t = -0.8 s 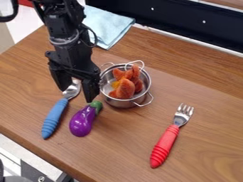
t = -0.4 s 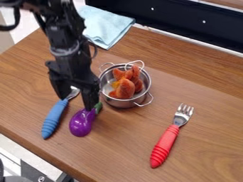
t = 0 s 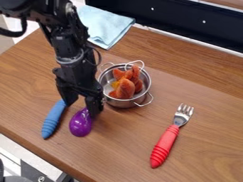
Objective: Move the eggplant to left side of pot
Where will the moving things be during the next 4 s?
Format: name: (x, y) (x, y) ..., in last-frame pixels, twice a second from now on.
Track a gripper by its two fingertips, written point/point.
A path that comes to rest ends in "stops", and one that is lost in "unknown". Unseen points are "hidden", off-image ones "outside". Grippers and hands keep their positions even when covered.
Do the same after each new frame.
purple toy eggplant: (84, 119) (84, 119) (84, 120) (84, 123) (80, 107) (63, 66) (68, 51) (77, 58) (86, 65)
black robot gripper: (69, 106)/(94, 117) (70, 114)/(93, 125) (71, 119)/(92, 130) (70, 121)/(90, 132) (66, 104)/(85, 115) (48, 67)/(69, 72) (56, 53)/(77, 54) (64, 61)/(86, 60) (71, 70)/(95, 66)

